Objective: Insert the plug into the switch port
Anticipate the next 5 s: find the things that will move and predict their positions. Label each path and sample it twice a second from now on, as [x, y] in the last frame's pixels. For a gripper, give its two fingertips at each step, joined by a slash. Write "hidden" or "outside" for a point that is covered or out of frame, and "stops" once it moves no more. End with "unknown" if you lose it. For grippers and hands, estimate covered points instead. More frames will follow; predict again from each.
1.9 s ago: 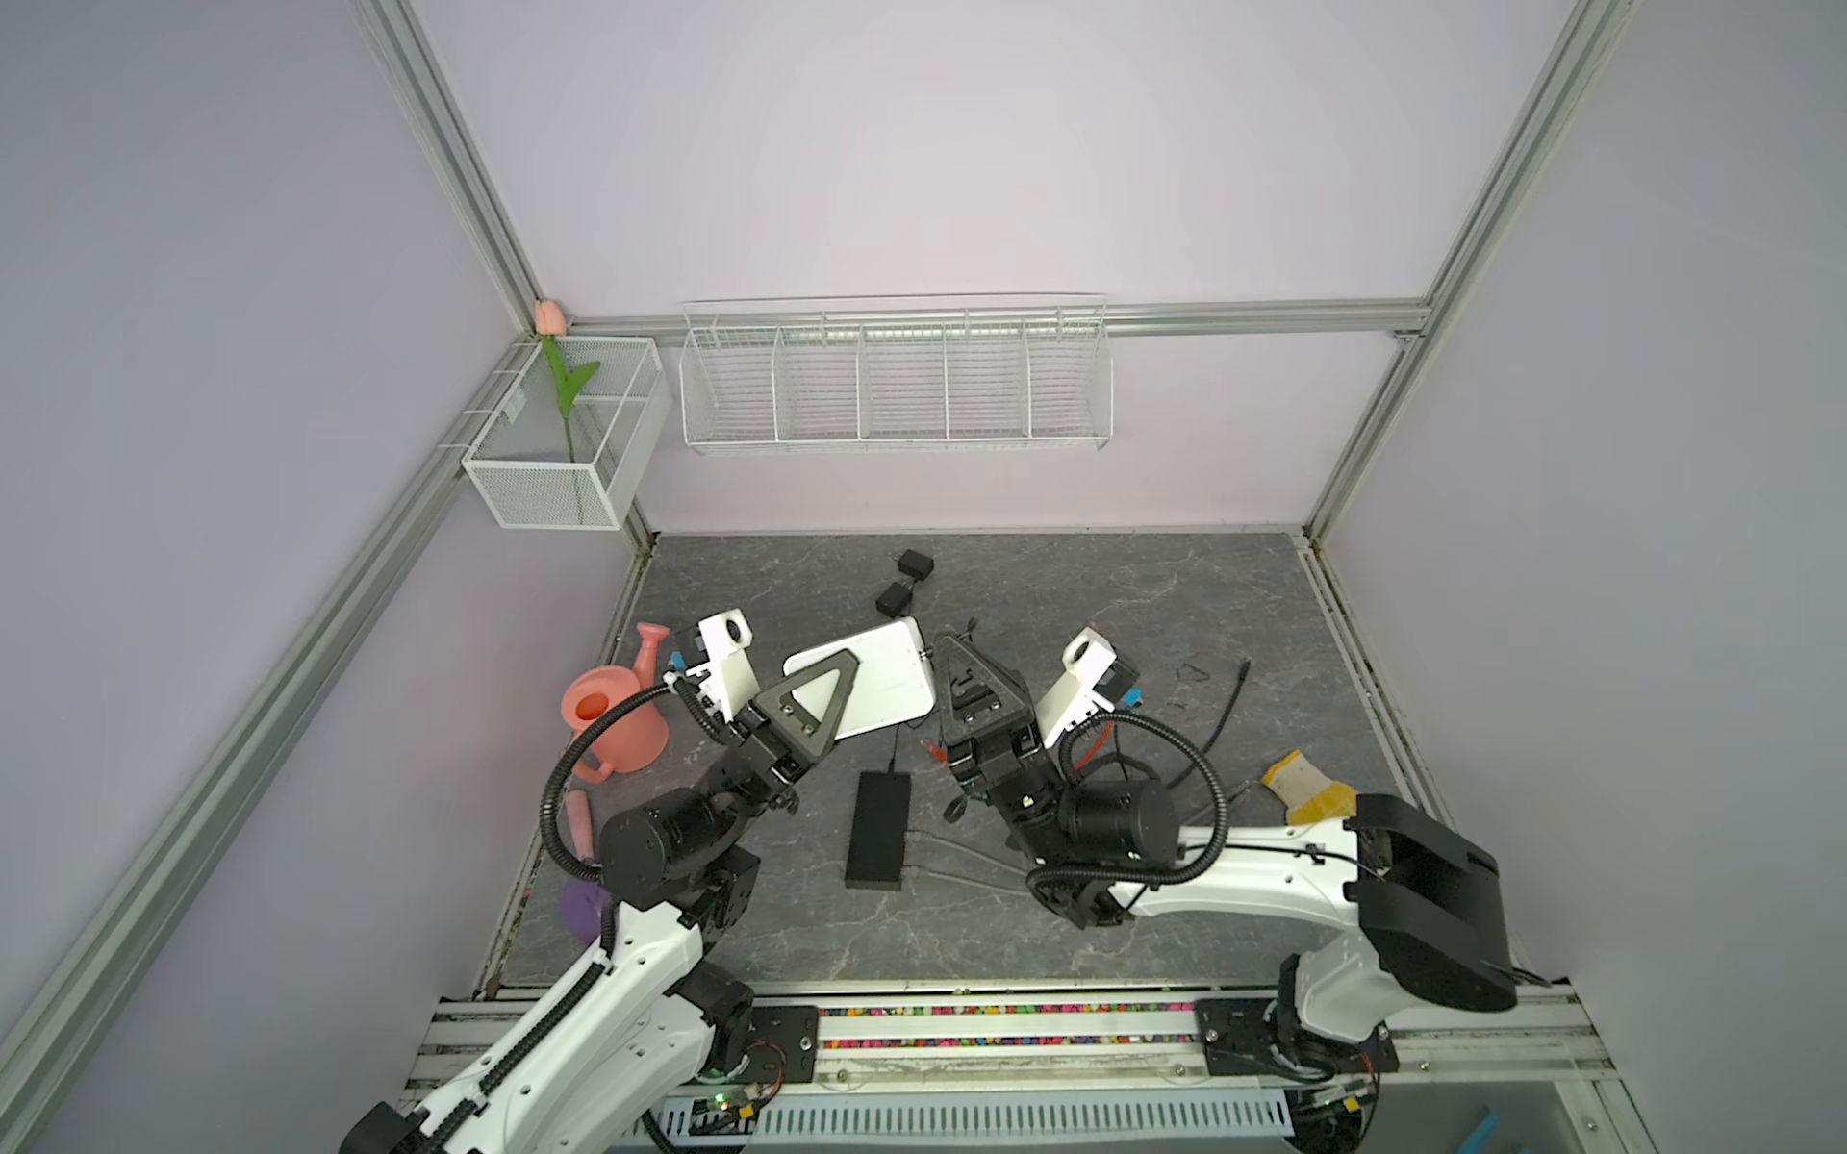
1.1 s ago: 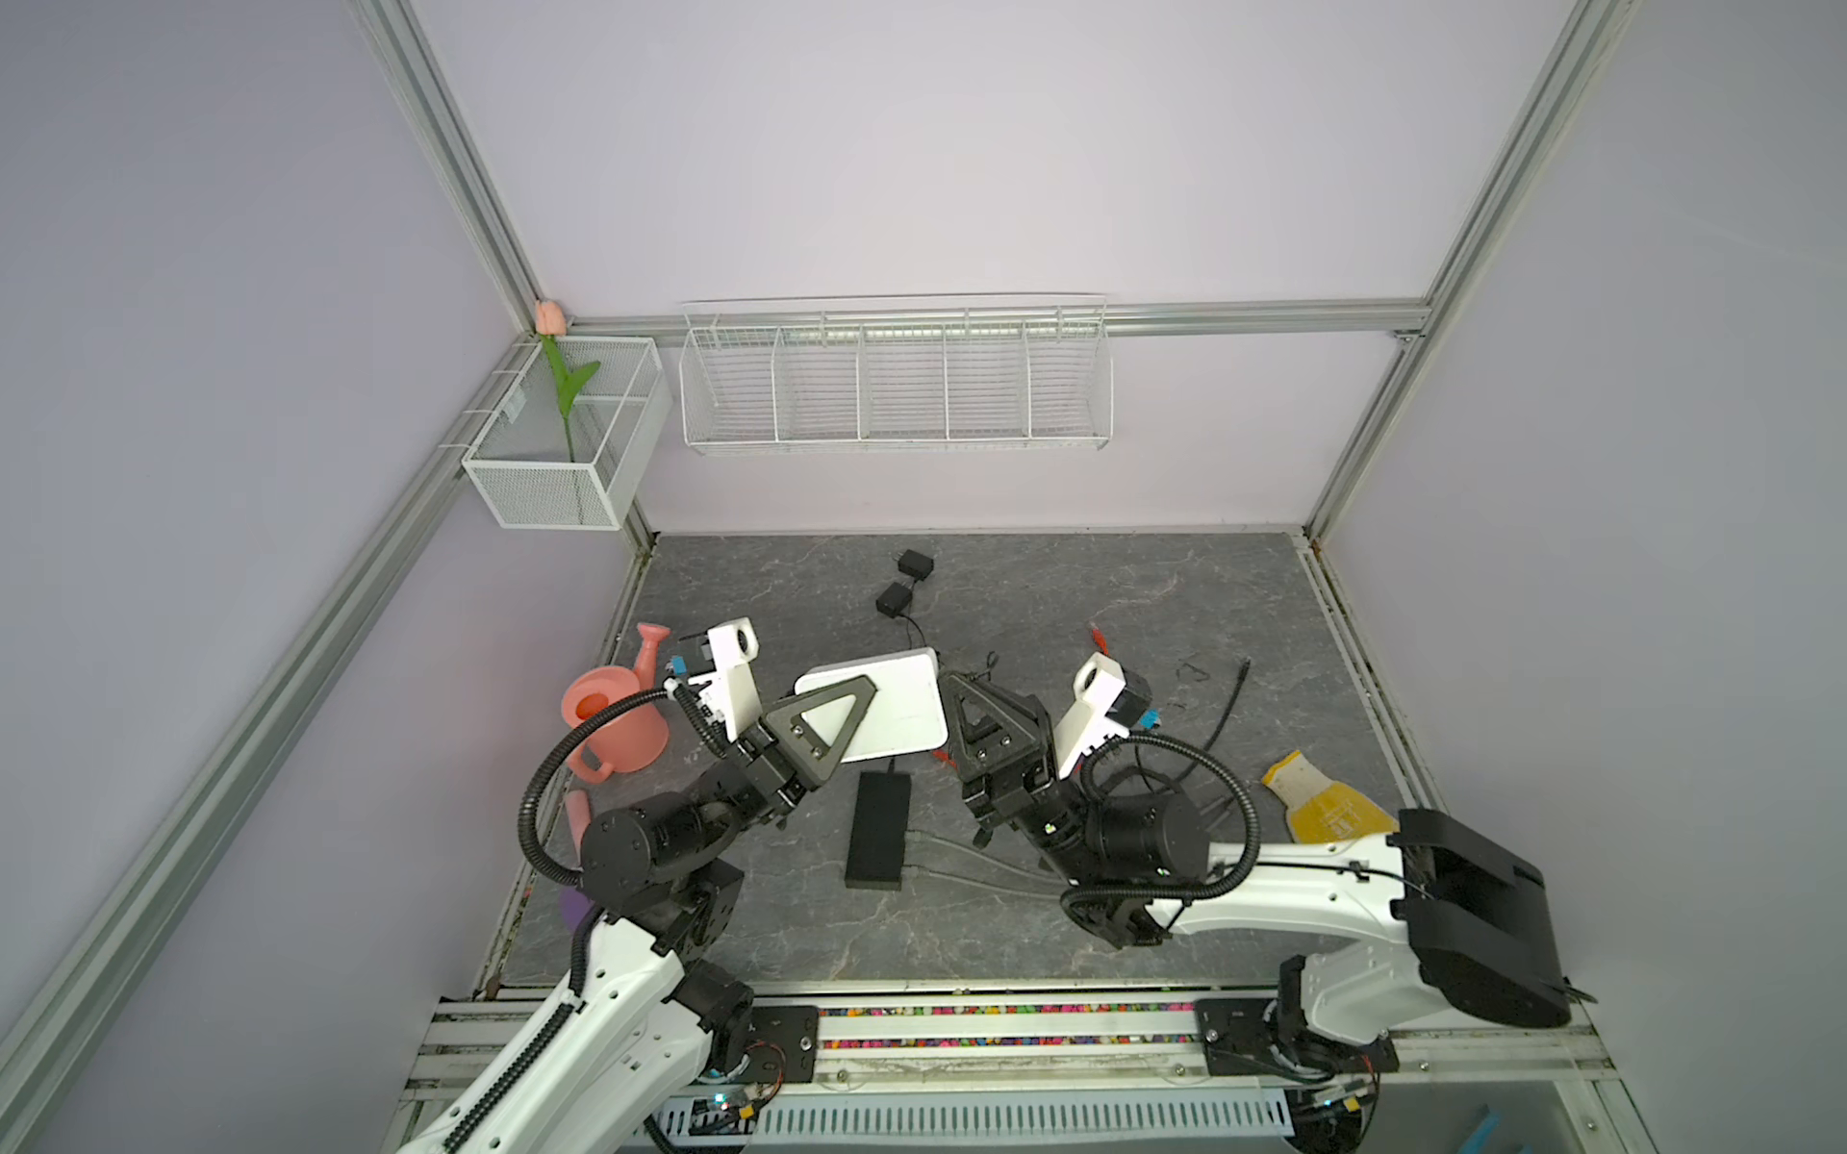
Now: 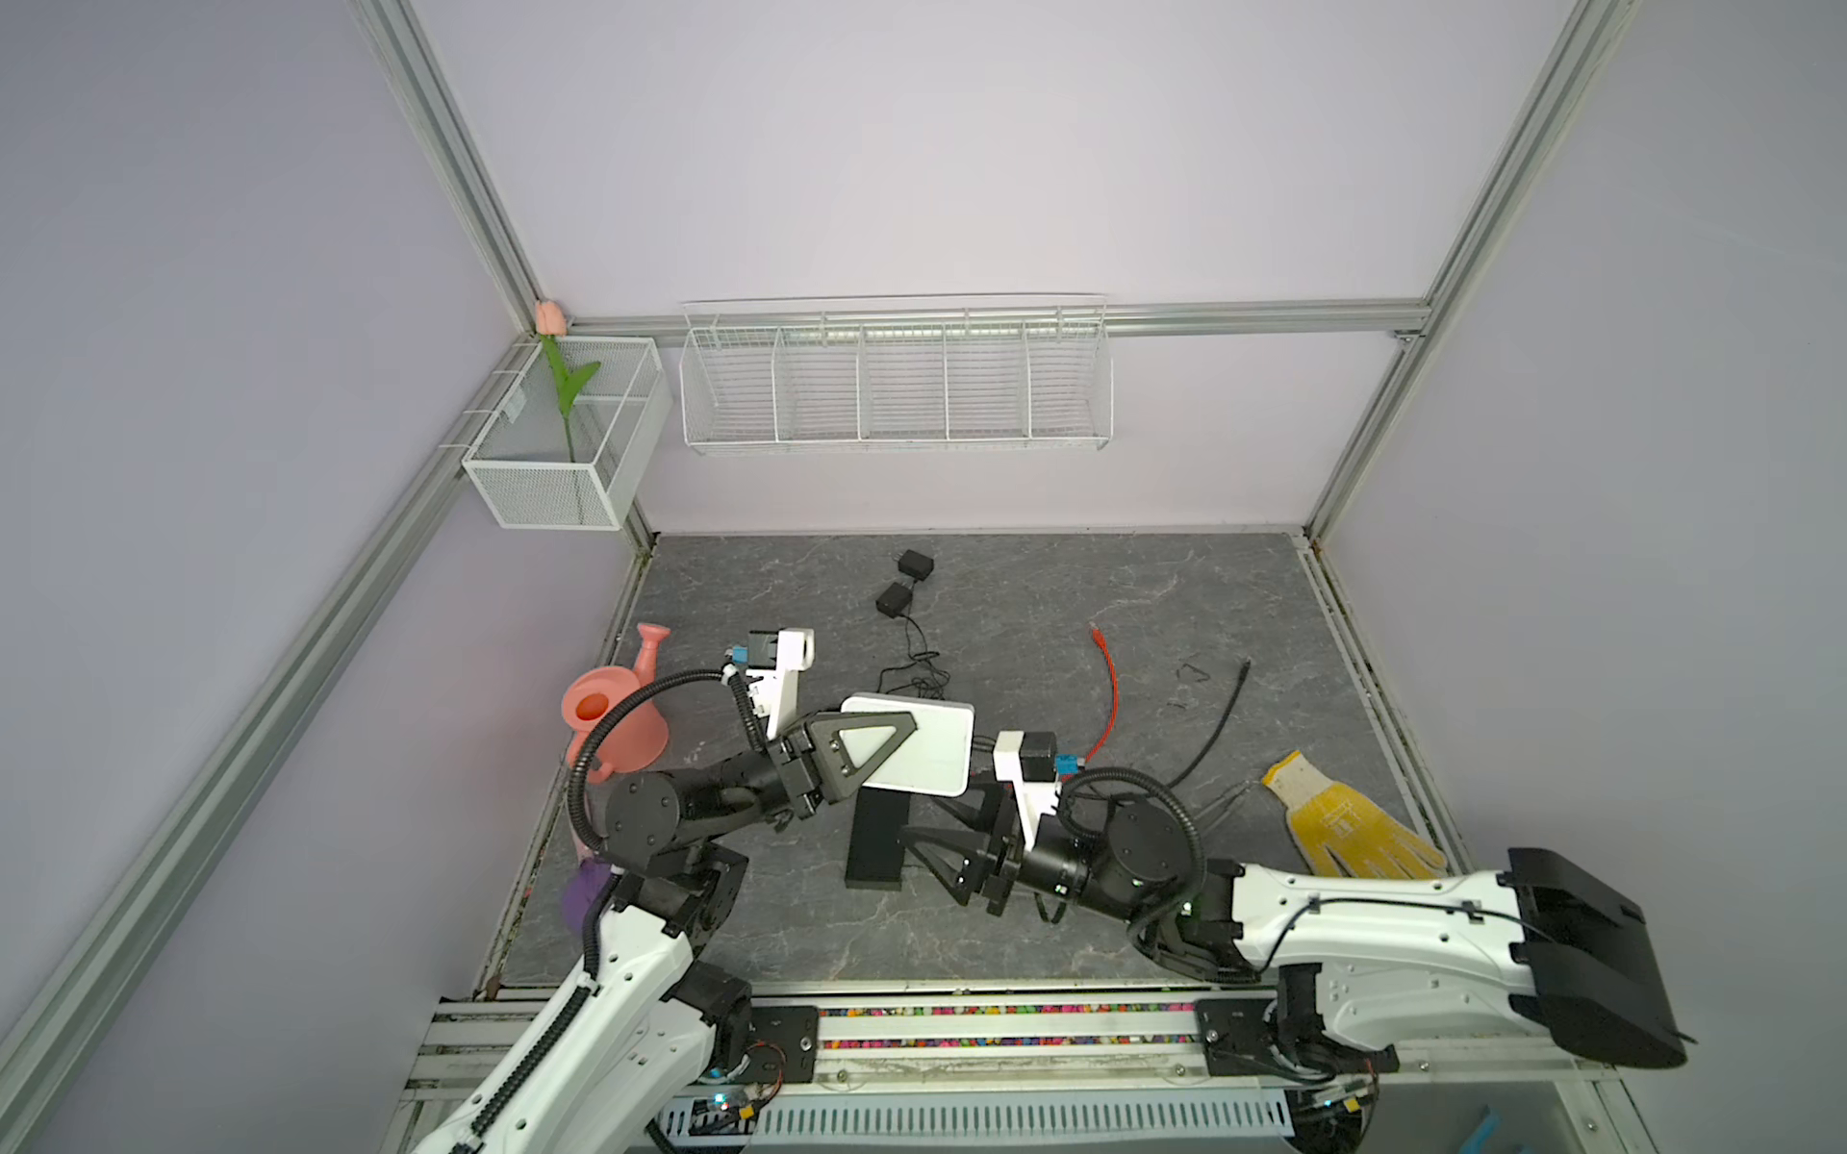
white network switch: [906, 744] [906, 754] [906, 763] [904, 702] [886, 649] [858, 615] [817, 575] [810, 581] [840, 630] [892, 683] [932, 744]
thin black power cord with plug: [923, 692] [923, 694] [923, 695] [937, 698] [933, 686] [923, 667] [912, 660] [917, 652] [949, 643] [986, 648] [995, 666]
left gripper: [915, 718]/[909, 736] [916, 729]/[910, 745] [917, 739]/[912, 754] [913, 679]/[910, 696] [892, 624]/[892, 641] [860, 590]/[861, 607] [819, 552]/[822, 569] [809, 559]/[811, 576] [839, 608]/[841, 626] [892, 661]/[895, 679] [933, 724]/[936, 741]
right gripper: [906, 845]/[918, 822] [961, 857]/[973, 831] [1016, 869]/[1028, 841] [1004, 797]/[1016, 782] [976, 724]/[985, 713] [961, 631]/[969, 620] [963, 672]/[971, 660] [921, 622]/[924, 608] [987, 622]/[980, 602] [1040, 746]/[1034, 725] [1032, 788]/[1038, 774]

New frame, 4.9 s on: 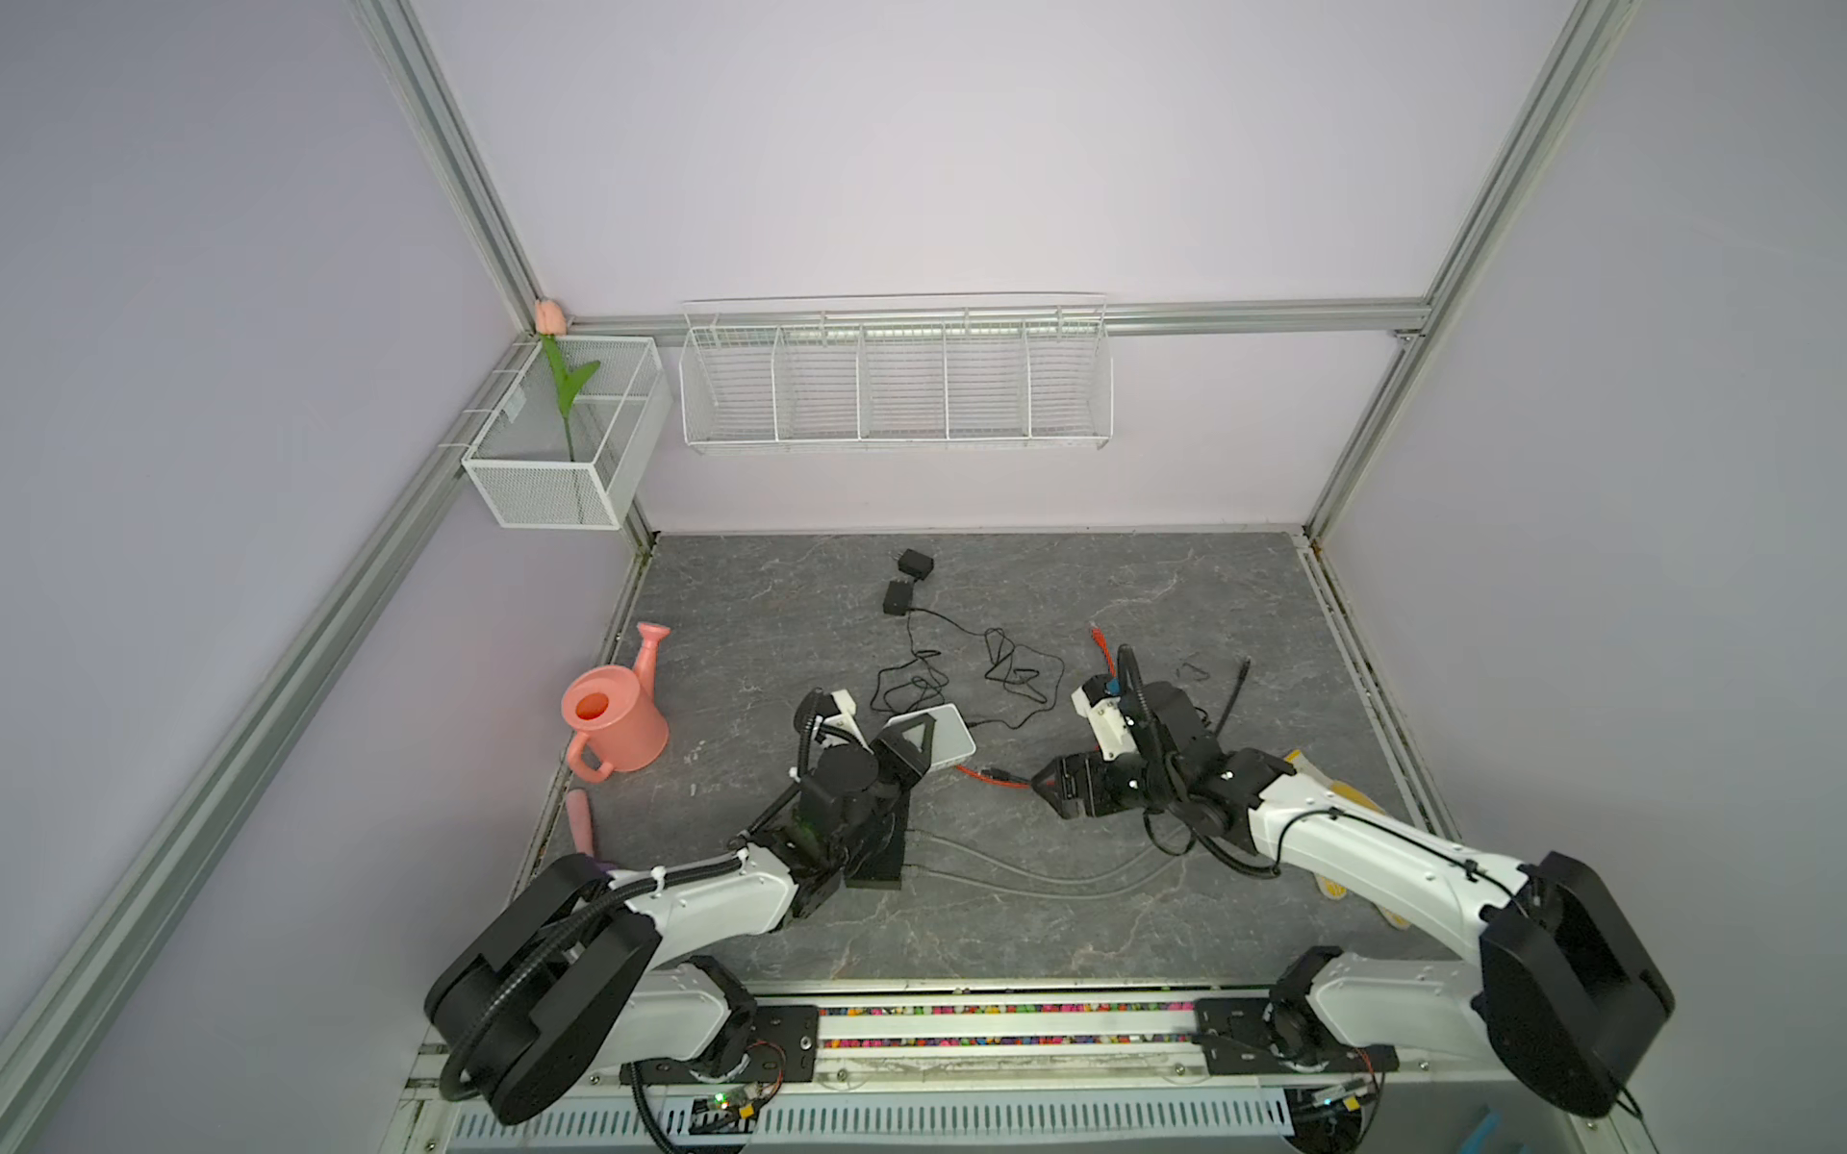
white network switch: [929, 739] [945, 766] [961, 793] [952, 793] [932, 762] [920, 738] [916, 735] [915, 736] [936, 725] stops
red ethernet cable: [1062, 739] [1062, 739] [1062, 739] [1062, 739] [1062, 727] [1045, 693] [1040, 683] [1039, 681] [1053, 702] [1079, 728] [1091, 736]
thin black power cord with plug: [996, 666] [991, 666] [987, 666] [987, 664] [984, 649] [967, 642] stops
left gripper: [929, 721]/[932, 739] [947, 733]/[952, 753] [964, 744]/[973, 767] [938, 724]/[941, 756] [938, 733]/[929, 759] [921, 716]/[915, 742] [924, 713]/[918, 740] [932, 718]/[924, 747] [938, 709]/[930, 740] stops
right gripper: [1033, 788]/[1039, 773] [1027, 792]/[1033, 778] [1022, 796]/[1027, 782] [1007, 828]/[1007, 814] [964, 782]/[967, 767] [983, 743]/[981, 729] [979, 743]/[973, 729] [969, 744]/[960, 729] [978, 741]/[969, 727] [1015, 752]/[1004, 737] [1037, 757]/[1025, 743]

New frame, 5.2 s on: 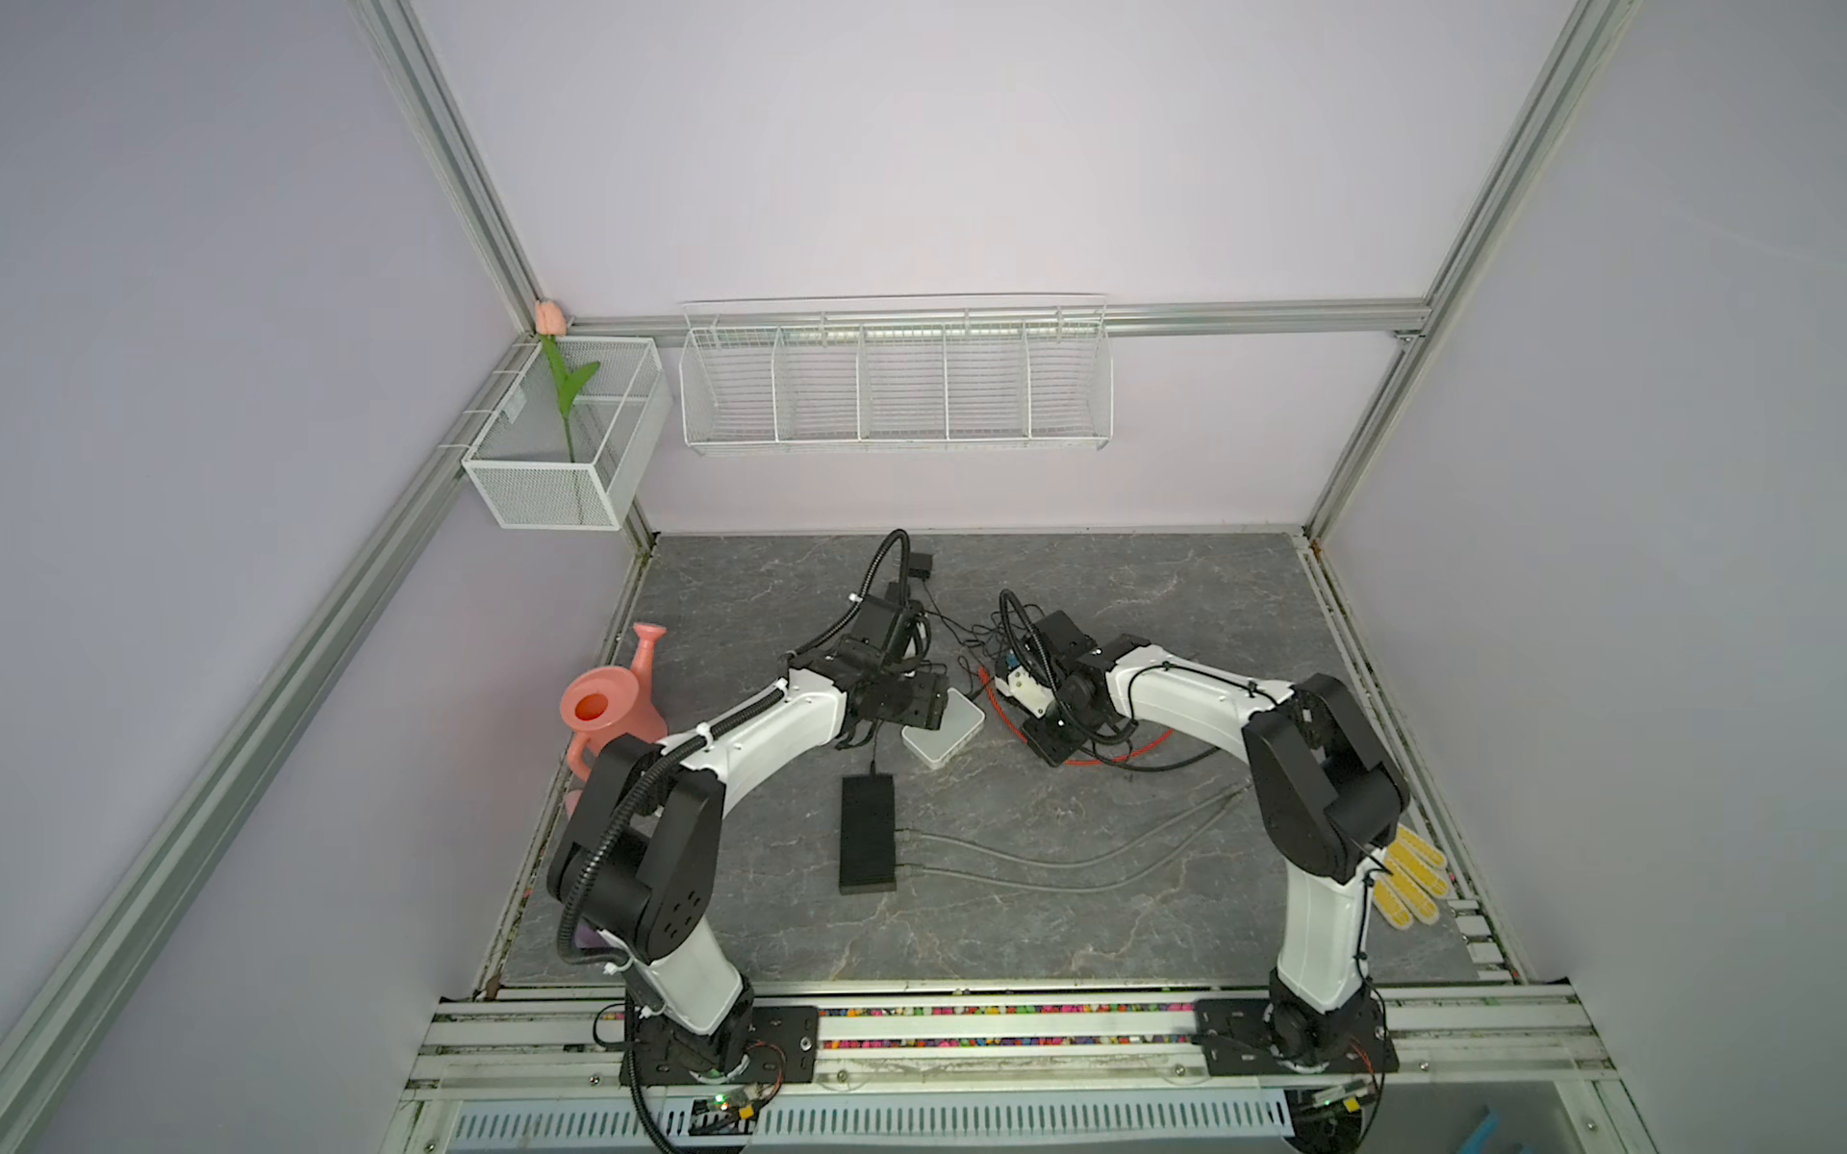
white network switch: [941, 727] [944, 730] [940, 732] [936, 735] [926, 741] [919, 745] [920, 749] [921, 755] [938, 767] stops
red ethernet cable: [1091, 736] [1091, 736] [1089, 732] [1088, 729] [1089, 720] [1093, 712] [1099, 715] [1105, 717] [1120, 724] [1154, 750] [1133, 745]
right gripper: [1039, 756]/[1027, 741] [1033, 756]/[1022, 741] [1039, 749]/[1027, 734] [1043, 743]/[1031, 729] [1049, 737]/[1038, 722] [1051, 733]/[1039, 719] [1030, 729]/[1019, 715] [1010, 712]/[999, 697] [1025, 721]/[1013, 707] [1050, 793]/[1033, 779] [1067, 784]/[1052, 770]

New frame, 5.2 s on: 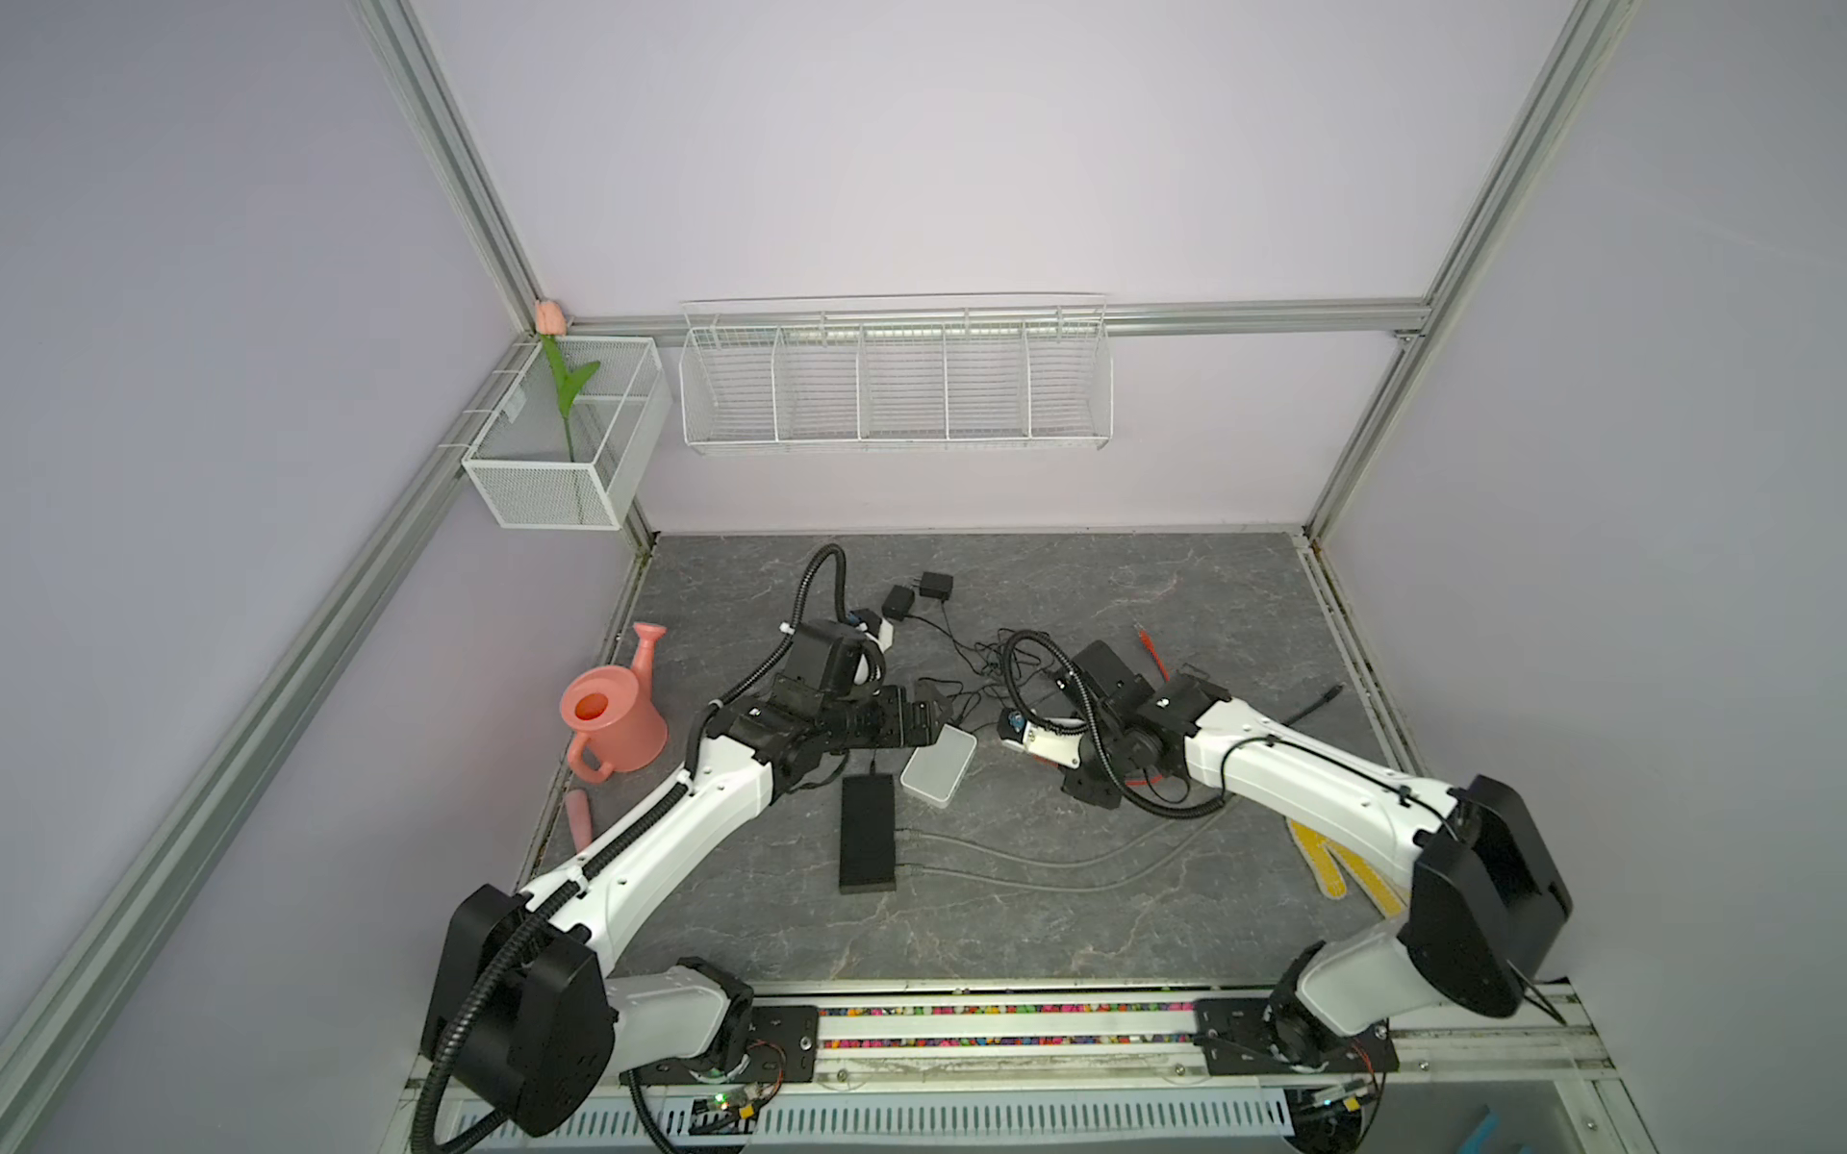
left gripper: [938, 710]/[935, 739] [938, 713]/[935, 741] [926, 720]/[921, 751] [912, 720]/[909, 752] [900, 730]/[899, 759] [942, 736]/[937, 763] [978, 736]/[970, 762] [993, 733]/[984, 759] [1001, 733]/[990, 759] [999, 740]/[980, 764] [918, 738]/[909, 763]
right gripper: [1079, 799]/[1065, 785] [1111, 698]/[1097, 675] [1060, 769]/[1045, 752] [1028, 815]/[1013, 800] [1036, 829]/[1022, 814] [1013, 788]/[1011, 775] [987, 759]/[996, 747] [987, 765]/[996, 753] [1016, 814]/[1025, 790] [1050, 809]/[1041, 788] [1022, 831]/[1006, 813]

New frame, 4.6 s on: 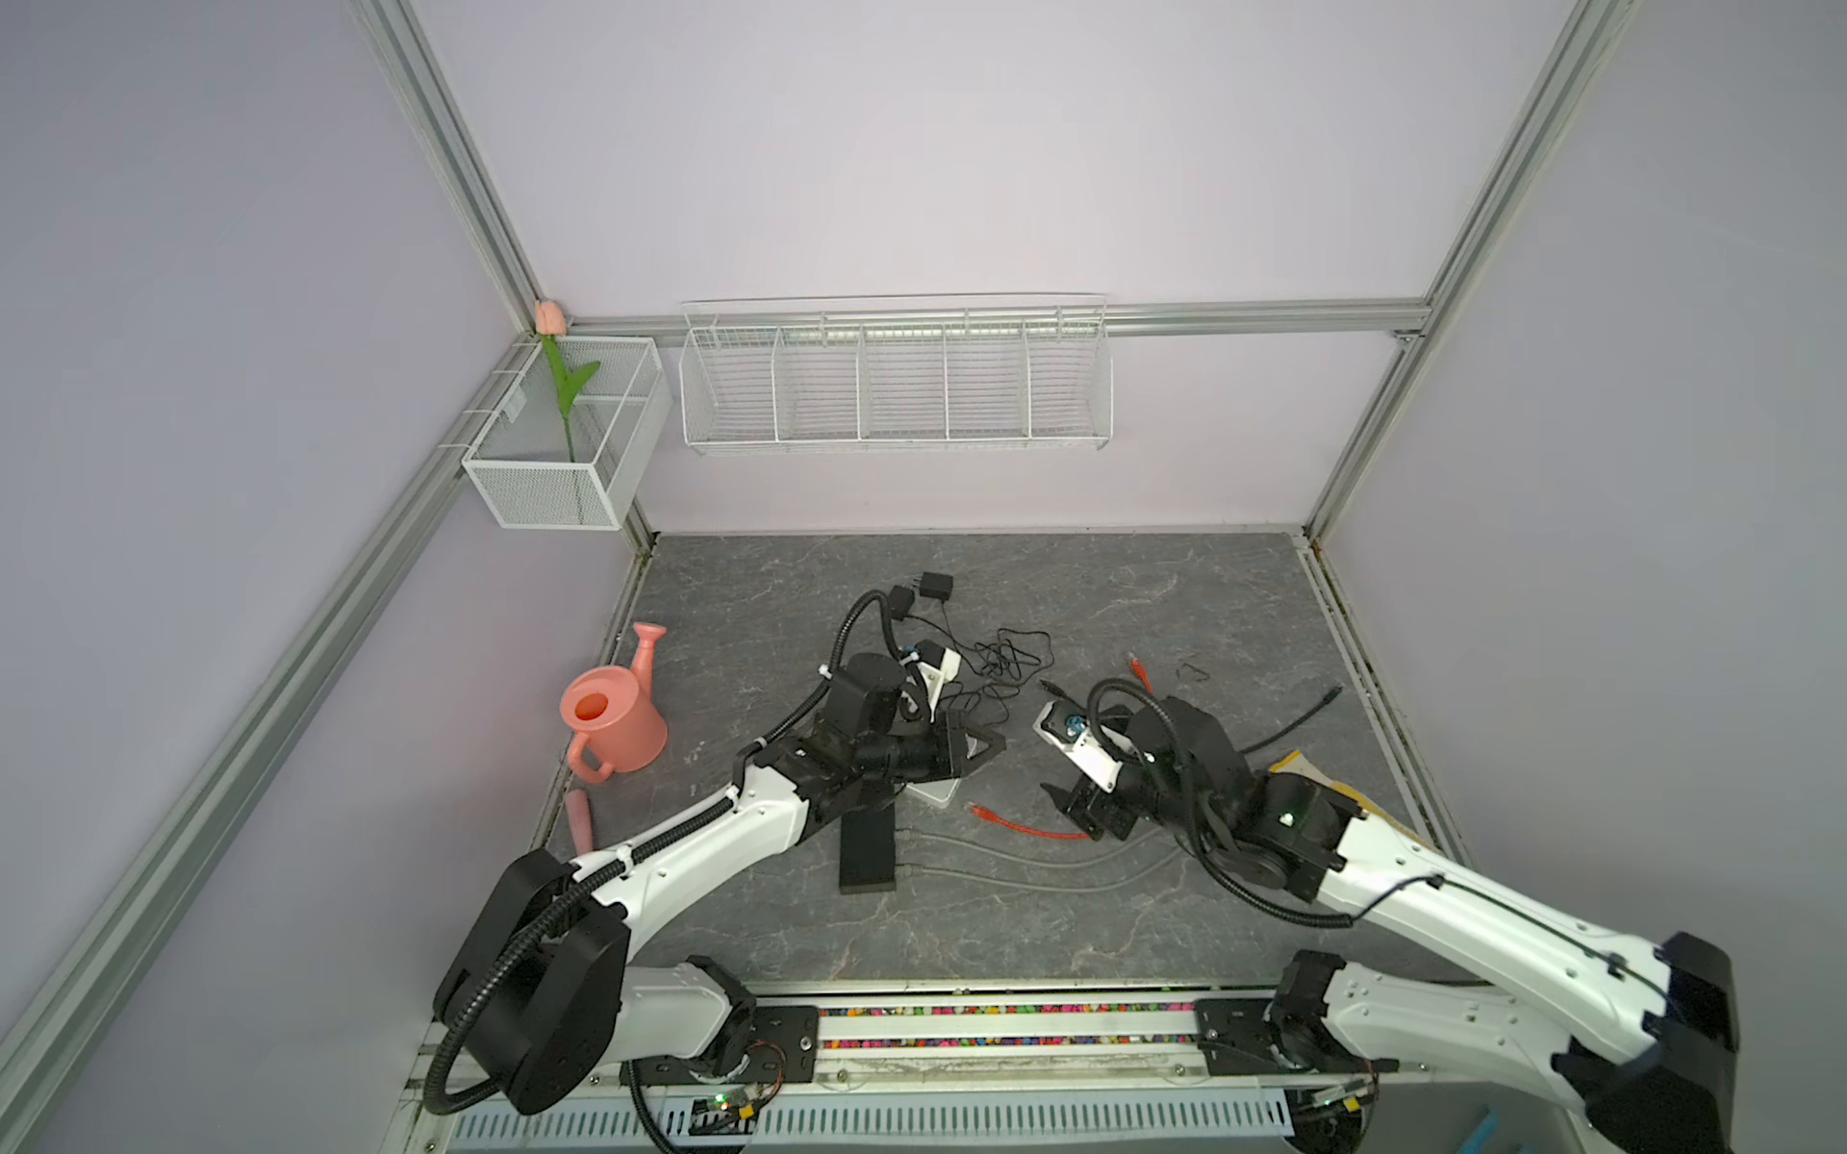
left gripper: [998, 741]/[978, 765] [898, 737]/[892, 762] [880, 740]/[876, 765] [909, 759]/[897, 785] [964, 741]/[944, 770] [971, 741]/[950, 770] [973, 743]/[952, 772] [972, 751]/[949, 780] stops
right gripper: [1056, 808]/[1045, 788] [1013, 837]/[997, 819] [991, 827]/[977, 813] [1013, 822]/[1001, 808] [967, 782]/[975, 770] [955, 782]/[966, 773] [951, 782]/[963, 774] [951, 785]/[962, 776] [972, 785]/[982, 774] [1011, 805]/[1017, 791] [986, 805]/[997, 793]

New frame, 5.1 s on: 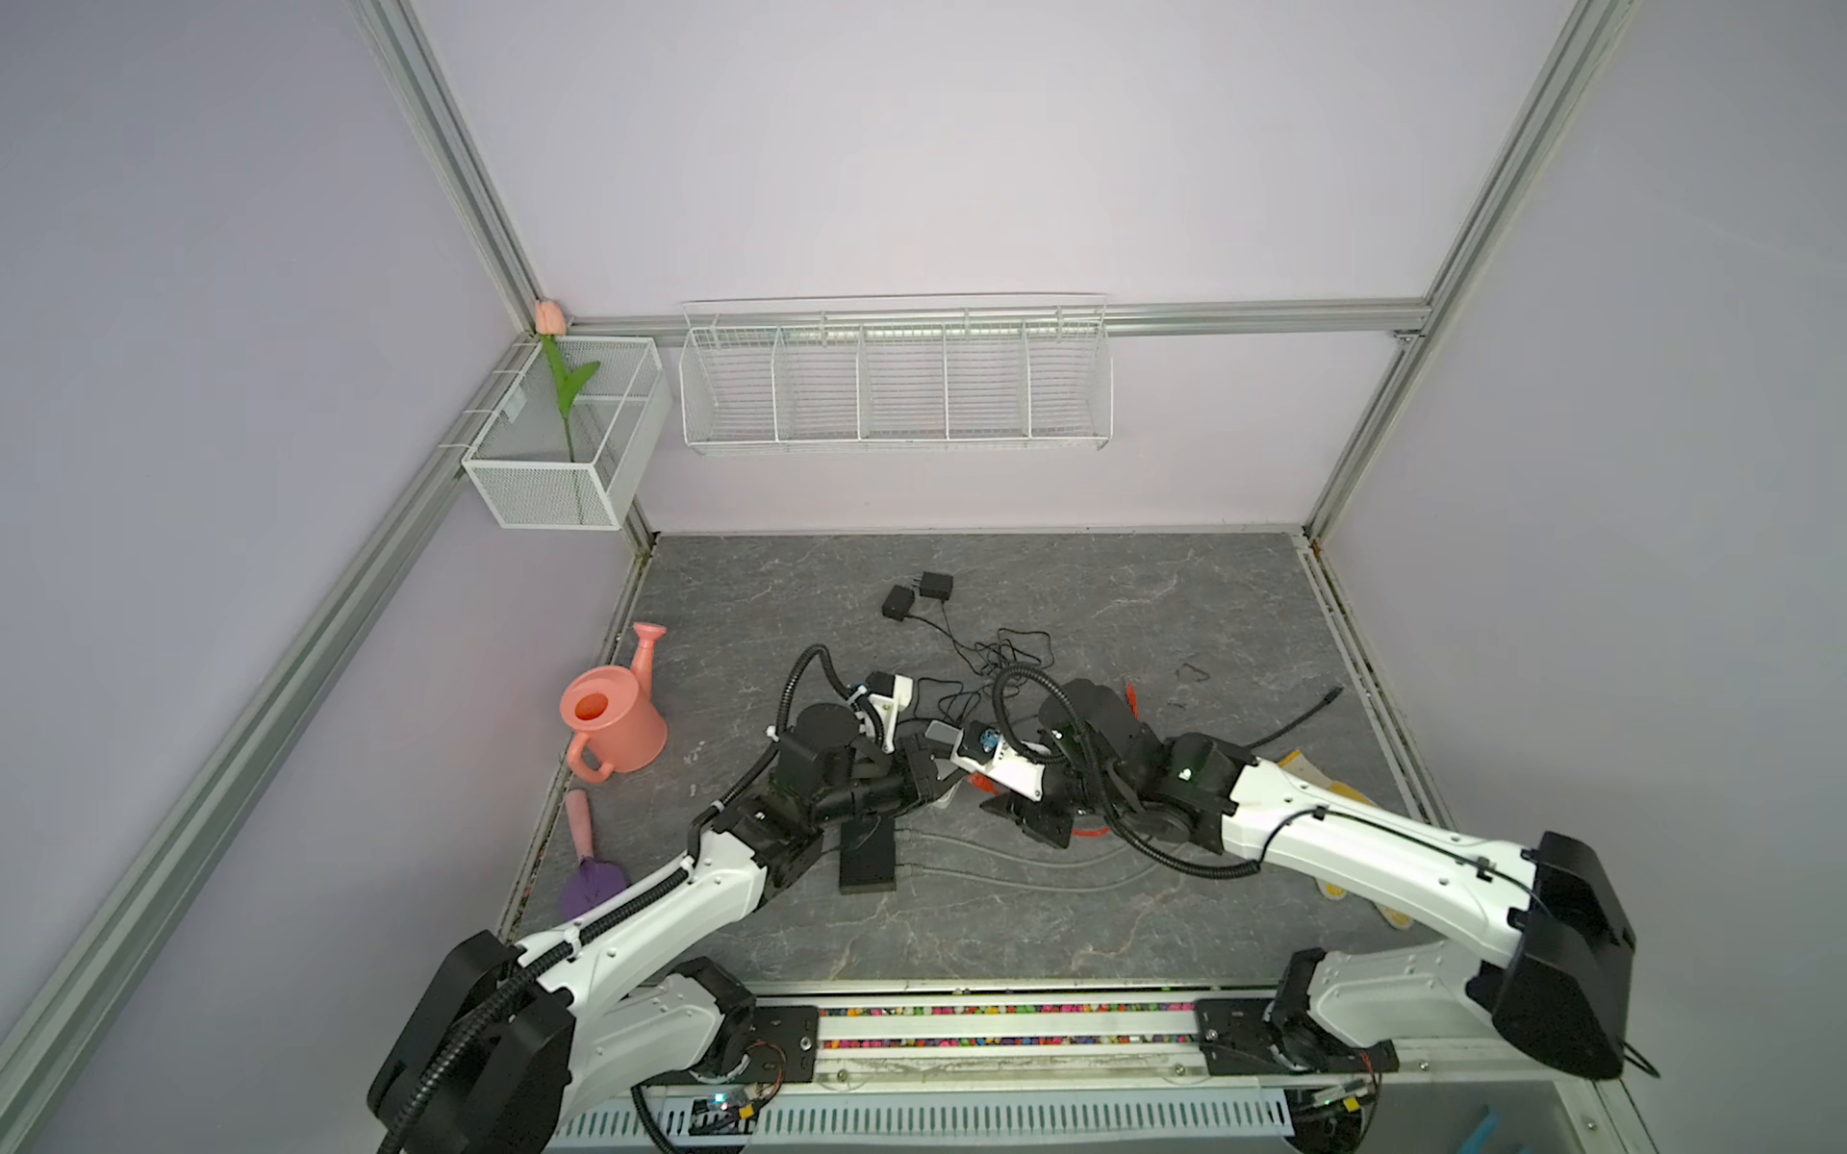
red ethernet cable: [1097, 785] [1100, 785] [1123, 779] [1141, 771] stops
left gripper: [964, 756]/[944, 785] [964, 756]/[944, 785] [923, 698]/[921, 727] [944, 710]/[934, 738] stops
right gripper: [981, 805]/[993, 793] [996, 799]/[1004, 788] [1030, 814]/[1016, 799] [1018, 808]/[1004, 793] [1002, 798]/[988, 783] stops

